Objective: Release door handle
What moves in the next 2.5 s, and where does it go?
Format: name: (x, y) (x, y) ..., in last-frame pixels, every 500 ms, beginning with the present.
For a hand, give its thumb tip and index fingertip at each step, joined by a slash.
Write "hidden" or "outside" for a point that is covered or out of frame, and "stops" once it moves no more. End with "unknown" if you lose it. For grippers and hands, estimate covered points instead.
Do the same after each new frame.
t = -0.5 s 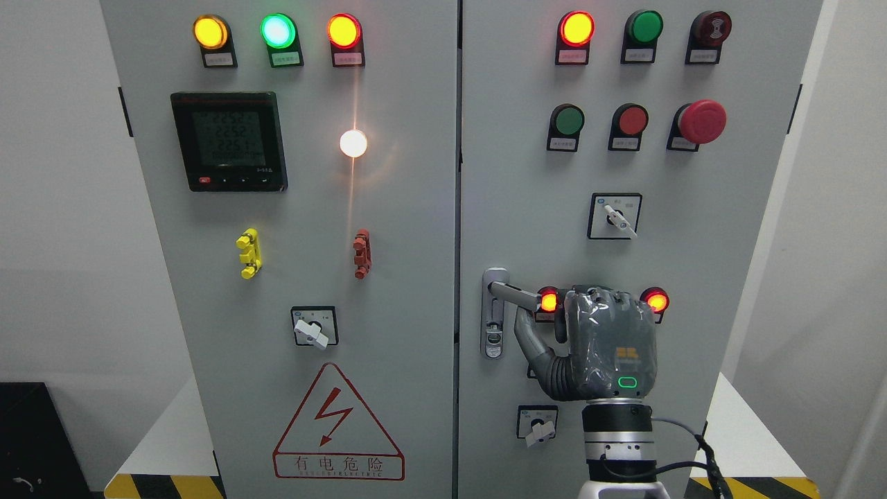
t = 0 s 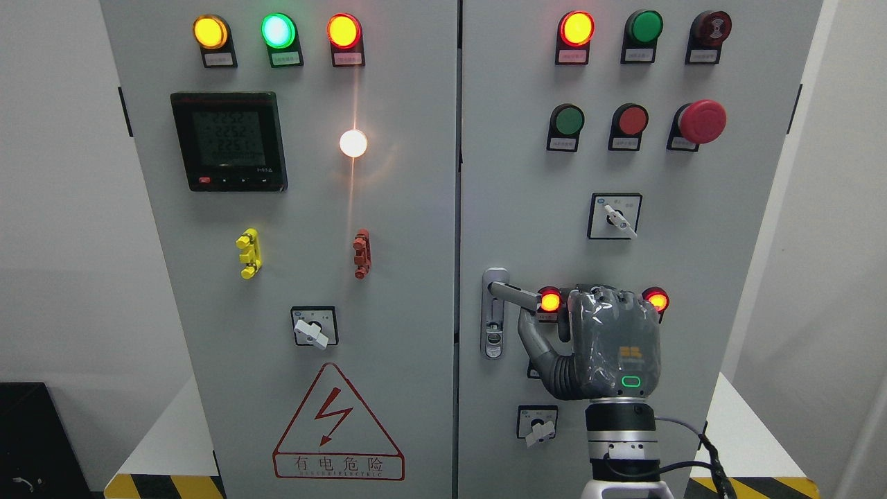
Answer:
grey five-fingered robot hand: (524, 310)/(564, 337) (528, 323)/(566, 350) (535, 341)/(570, 364) (551, 383)/(582, 377) (580, 415)/(606, 363) (599, 424)/(635, 335)

